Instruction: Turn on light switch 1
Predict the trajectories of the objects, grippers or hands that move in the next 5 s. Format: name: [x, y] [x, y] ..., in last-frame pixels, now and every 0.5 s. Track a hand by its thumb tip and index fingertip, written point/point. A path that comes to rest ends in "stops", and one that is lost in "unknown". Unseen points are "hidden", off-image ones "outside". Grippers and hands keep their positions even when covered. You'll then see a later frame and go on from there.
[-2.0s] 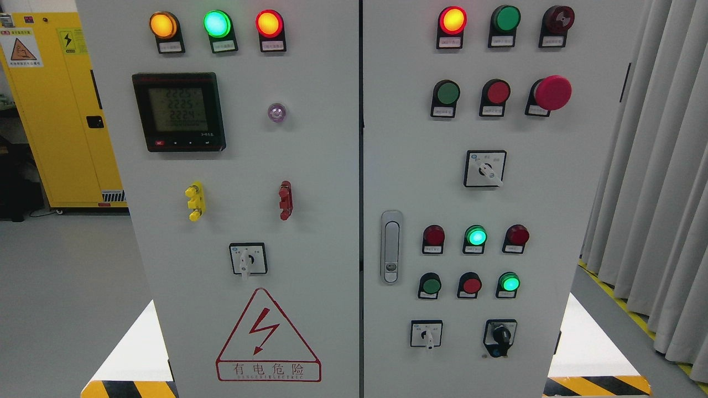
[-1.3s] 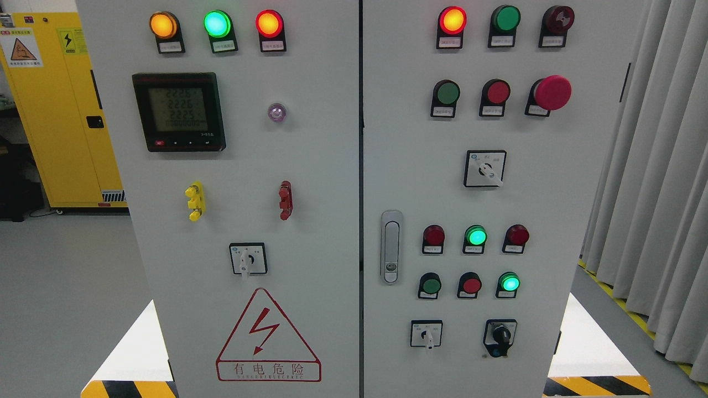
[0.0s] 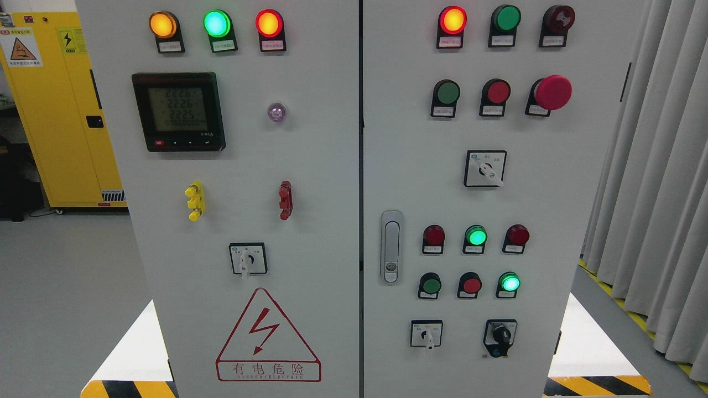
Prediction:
left grey robot hand: outside outside outside outside outside [243, 301]/[232, 307] [241, 286]/[228, 292] [244, 279]/[230, 284] [250, 274]/[236, 280] [251, 270]/[237, 277] [253, 268]/[239, 276]

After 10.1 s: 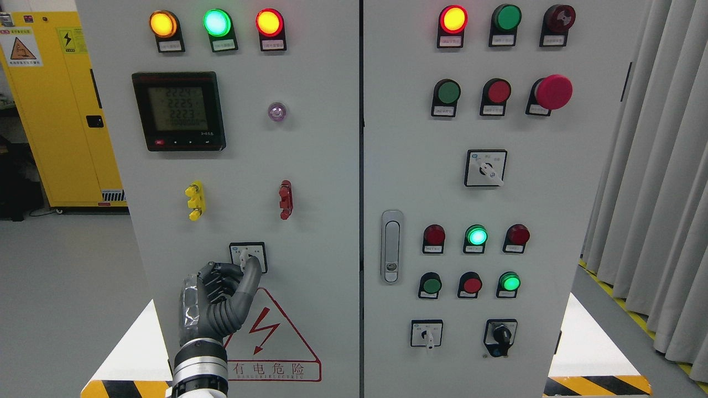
left grey robot hand: [252, 259]/[241, 271] [253, 258]/[241, 271] [253, 258]/[241, 271] [250, 257]/[239, 271] [250, 256]/[238, 271] [255, 256]/[240, 272] [260, 256]/[241, 272] [258, 263]/[244, 279] [249, 288]/[237, 304] [231, 356]/[219, 364] outside

